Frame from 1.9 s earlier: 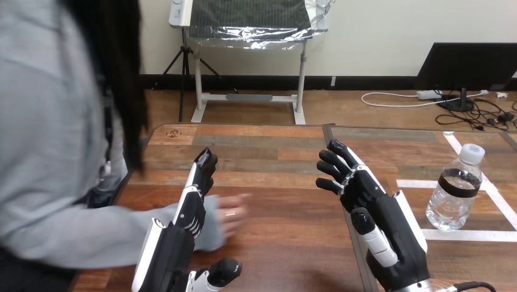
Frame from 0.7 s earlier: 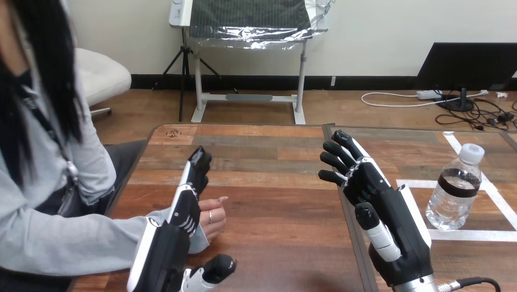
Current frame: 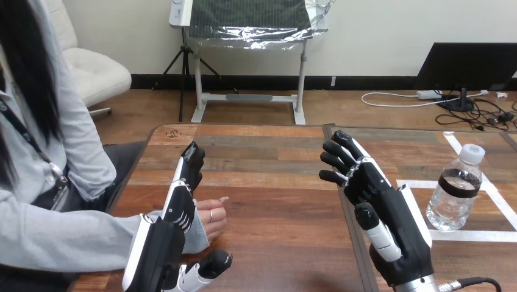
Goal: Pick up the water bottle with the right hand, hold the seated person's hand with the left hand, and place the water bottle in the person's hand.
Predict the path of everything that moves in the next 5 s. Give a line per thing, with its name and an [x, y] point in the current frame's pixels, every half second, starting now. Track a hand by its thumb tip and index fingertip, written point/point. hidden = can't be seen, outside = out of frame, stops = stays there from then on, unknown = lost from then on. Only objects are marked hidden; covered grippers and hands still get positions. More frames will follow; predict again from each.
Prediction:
left robot hand: [229, 257]/[194, 143] [229, 256]/[194, 143] [229, 256]/[194, 143] [229, 255]/[194, 143] [229, 255]/[194, 144] [229, 255]/[194, 143] [228, 255]/[193, 142] [226, 256]/[189, 141] [226, 258]/[187, 138] stops
right robot hand: [363, 207]/[337, 133] [365, 206]/[347, 128] [405, 192]/[398, 114] [445, 167]/[455, 89] [480, 146]/[503, 77] [492, 141]/[514, 113] [491, 142]/[516, 131] [486, 143]/[515, 144] [473, 151]/[513, 149] [452, 164]/[501, 160] [433, 173]/[483, 173]

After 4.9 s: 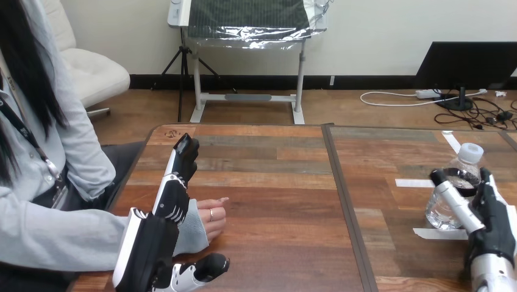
clear water bottle: [455, 190] [452, 189] [450, 188] [449, 187] [448, 186] [448, 186] [444, 187] [439, 187] [432, 187] [426, 186] [418, 181]
left robot hand: [226, 261]/[187, 135] [226, 261]/[187, 135] [223, 263]/[184, 134] [220, 264]/[181, 134] [217, 265]/[178, 134] [216, 266]/[178, 134] [214, 267]/[180, 135] [212, 267]/[182, 136] [213, 269]/[185, 137] stops
right robot hand: [435, 173]/[484, 170] [424, 176]/[477, 182] [422, 176]/[476, 182] [420, 176]/[475, 182] [418, 176]/[474, 182] [420, 174]/[475, 175] [420, 176]/[472, 174] [420, 182]/[466, 178] [414, 183]/[455, 179] [409, 181]/[444, 177] [405, 175]/[431, 168]

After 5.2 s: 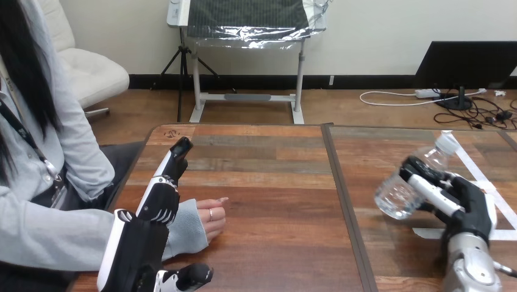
clear water bottle: [414, 177] [397, 165] [382, 152] [383, 136] [380, 136] [376, 140] [372, 146] [369, 151] [370, 154] [373, 159] [375, 164]
left robot hand: [210, 272]/[186, 138] [210, 264]/[184, 139] [230, 256]/[191, 142] [236, 252]/[189, 139] [223, 254]/[186, 143] [205, 257]/[182, 149] [191, 259]/[181, 157] [187, 261]/[188, 169] [186, 263]/[194, 180] [181, 263]/[192, 190] [176, 262]/[190, 199]
right robot hand: [403, 171]/[424, 163] [388, 160]/[399, 148] [372, 151]/[380, 133] [372, 141]/[376, 118] [368, 145]/[372, 119] [363, 152]/[368, 124] [358, 161]/[364, 130] [356, 167]/[361, 135] [356, 172]/[362, 138] [358, 181]/[365, 141] [360, 189]/[367, 144]

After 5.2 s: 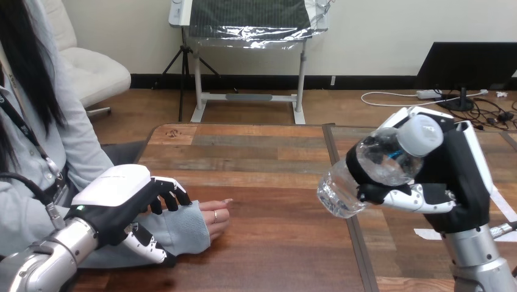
clear water bottle: [376, 166] [385, 162] [390, 159] [393, 159] [394, 158] [394, 158] [390, 159] [370, 164] [350, 169] [332, 171] [315, 173]
left robot hand: [174, 262]/[189, 203] [172, 263]/[185, 207] [169, 265]/[180, 210] [166, 266]/[179, 208] [165, 266]/[179, 207] [165, 266]/[178, 208] [168, 265]/[177, 208] [169, 264]/[174, 210] [170, 263]/[172, 212] stops
right robot hand: [360, 193]/[368, 145] [367, 190]/[376, 139] [371, 188]/[380, 135] [373, 188]/[382, 134] [374, 188]/[383, 134] [374, 188]/[383, 134] [370, 189]/[379, 135] [352, 193]/[359, 141] [334, 197]/[339, 146] [319, 197]/[323, 149] [304, 196]/[308, 151]
person's hand: [233, 200]/[228, 211] [230, 199]/[229, 211] [234, 205]/[232, 217] [243, 215]/[237, 227] [244, 220]/[237, 231] [244, 221]/[237, 231] [246, 223]/[238, 233] [246, 227]/[238, 236] [245, 230]/[238, 239] [246, 229]/[244, 244] [248, 226]/[251, 249]

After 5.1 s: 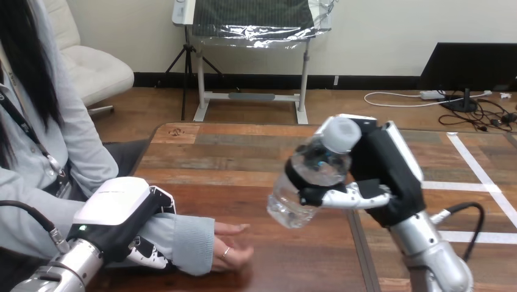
clear water bottle: [312, 173] [294, 183] [276, 193] [258, 203] [257, 203] [257, 204] [258, 204] [258, 204] [259, 202] [261, 193] [261, 181]
left robot hand: [174, 268]/[174, 215] [179, 264]/[179, 211] [183, 260]/[184, 207] [187, 256]/[189, 203] [192, 252]/[192, 199] [194, 248]/[195, 196] [195, 246]/[196, 195] [196, 246]/[197, 194] [197, 245]/[199, 192] [199, 244]/[203, 184] [201, 245]/[209, 174]
right robot hand: [301, 196]/[305, 152] [284, 206]/[289, 160] [266, 215]/[272, 168] [249, 225]/[255, 176] [247, 224]/[254, 175] [247, 225]/[254, 176] [247, 226]/[254, 177] [246, 227]/[254, 177] [249, 225]/[254, 175] [252, 220]/[250, 165] [253, 217]/[244, 150]
person's hand: [248, 226]/[252, 250] [242, 220]/[256, 255] [235, 214]/[261, 260] [229, 208]/[265, 265] [229, 201]/[265, 254] [230, 198]/[268, 248] [231, 197]/[269, 246] [232, 197]/[269, 247] [233, 196]/[269, 245] [234, 194]/[270, 239] [235, 193]/[272, 229]

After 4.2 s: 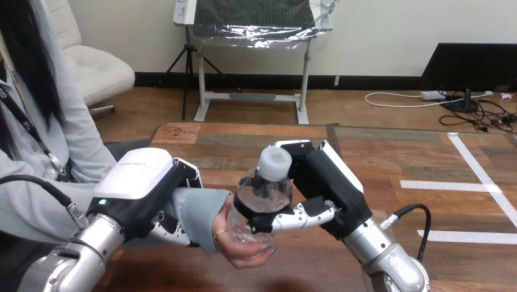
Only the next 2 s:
clear water bottle: [260, 201] [261, 188] [262, 176] [262, 168] [262, 164]
left robot hand: [198, 244]/[200, 190] [200, 244]/[206, 180] [202, 245]/[211, 169] [212, 245]/[211, 153] [218, 245]/[211, 143]
right robot hand: [251, 223]/[254, 174] [252, 219]/[248, 159] [254, 215]/[242, 144] [270, 197]/[256, 121] [280, 186]/[264, 108]
person's hand: [233, 195]/[269, 244] [235, 194]/[271, 235] [236, 192]/[273, 225] [239, 182]/[277, 214] [241, 177]/[279, 207]

